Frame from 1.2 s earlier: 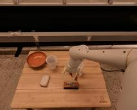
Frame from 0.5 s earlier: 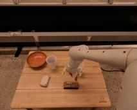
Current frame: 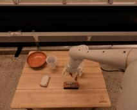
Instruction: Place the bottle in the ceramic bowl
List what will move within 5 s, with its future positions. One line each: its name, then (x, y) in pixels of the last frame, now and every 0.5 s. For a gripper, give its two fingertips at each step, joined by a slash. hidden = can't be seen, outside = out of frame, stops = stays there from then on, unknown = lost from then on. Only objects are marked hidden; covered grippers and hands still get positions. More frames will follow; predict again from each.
robot's right gripper: (62, 76)/(74, 79) (62, 76)/(74, 79) (63, 75)/(75, 78) (67, 73)/(80, 75) (69, 73)/(83, 74) (72, 69)/(86, 69) (73, 62)/(87, 62) (73, 60)/(86, 60) (75, 61)/(87, 61) (77, 62)/(85, 63) (80, 62)/(81, 62)

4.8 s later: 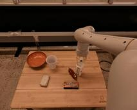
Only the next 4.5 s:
small white bottle: (80, 68) (77, 65) (69, 57) (62, 51) (54, 46) (49, 44) (46, 48) (41, 50) (38, 51) (36, 53)
robot's right gripper: (79, 62)/(83, 62) (77, 59)/(78, 59) (69, 51)/(70, 51) (63, 43)/(64, 43) (55, 39)/(56, 39) (47, 38)/(48, 38) (46, 44)/(47, 43) (43, 45)/(44, 44) (38, 46)/(41, 45) (33, 47)/(43, 46)

